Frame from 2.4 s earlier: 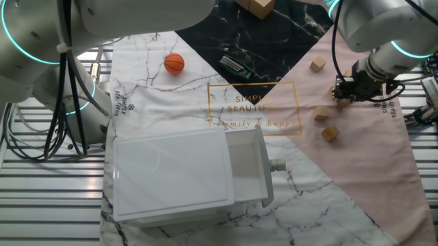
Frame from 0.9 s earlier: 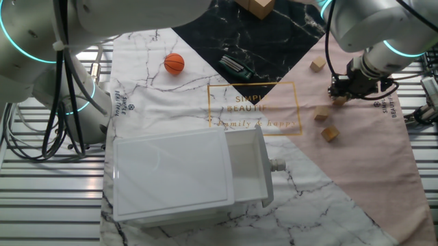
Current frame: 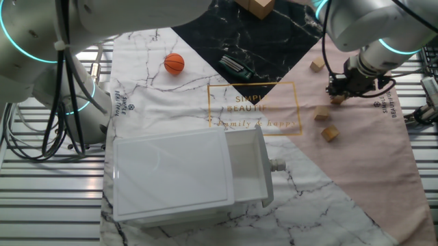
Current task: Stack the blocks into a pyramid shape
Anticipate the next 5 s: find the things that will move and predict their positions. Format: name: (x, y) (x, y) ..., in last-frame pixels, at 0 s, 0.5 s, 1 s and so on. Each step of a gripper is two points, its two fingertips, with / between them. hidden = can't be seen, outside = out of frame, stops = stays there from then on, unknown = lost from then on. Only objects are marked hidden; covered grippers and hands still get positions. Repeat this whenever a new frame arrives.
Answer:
gripper: (331, 99)/(340, 99) (332, 98)/(341, 99) (332, 98)/(341, 99) (332, 98)/(341, 99) (332, 98)/(341, 98) (328, 97)/(346, 98) (326, 93)/(346, 94) (325, 86)/(346, 88) (325, 90)/(340, 91) stops

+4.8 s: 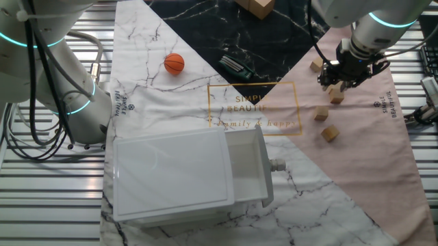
gripper: (324, 90)/(340, 91) (324, 90)/(340, 91) (324, 90)/(340, 91) (322, 97)/(336, 98) (320, 101)/(334, 103) (318, 103)/(332, 104) (319, 105)/(333, 106) (315, 107)/(329, 108) (315, 109)/(329, 109) stops

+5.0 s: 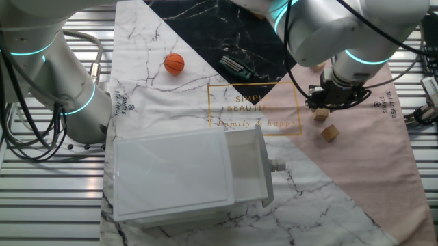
small wooden cube: (321, 113) (321, 114) (320, 115) (320, 115) (323, 115) (327, 115) (331, 114) (333, 111) (335, 109) (337, 108) (337, 107)
gripper: (314, 111)/(328, 111) (314, 113)/(328, 114) (314, 114)/(328, 114) (314, 114)/(328, 115) (316, 114)/(326, 115) (318, 115)/(327, 116) (325, 115)/(334, 115) (327, 112)/(336, 112) (329, 110)/(339, 111) stops

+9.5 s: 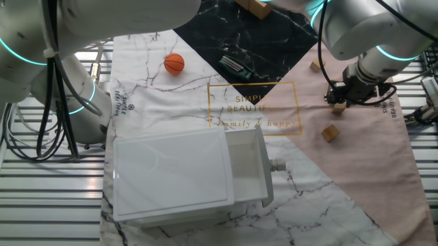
gripper: (331, 107)/(345, 107) (330, 106)/(344, 107) (331, 107)/(345, 107) (337, 107)/(351, 108) (335, 113)/(349, 113) (331, 118)/(345, 119) (332, 117)/(347, 119) (337, 118)/(344, 119) (339, 118)/(346, 119) (338, 118)/(346, 119) (342, 118)/(342, 118)

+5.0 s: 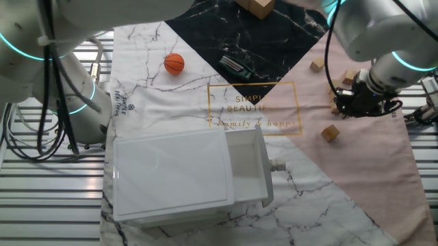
gripper: (342, 118)/(342, 118) (342, 118)/(342, 118) (343, 119)/(343, 119) (342, 119)/(342, 119) (342, 119)/(342, 119) (337, 125)/(337, 125) (336, 125)/(336, 125) (334, 128)/(334, 128) (332, 130)/(332, 130) (332, 130)/(333, 132) (328, 127)/(337, 137)

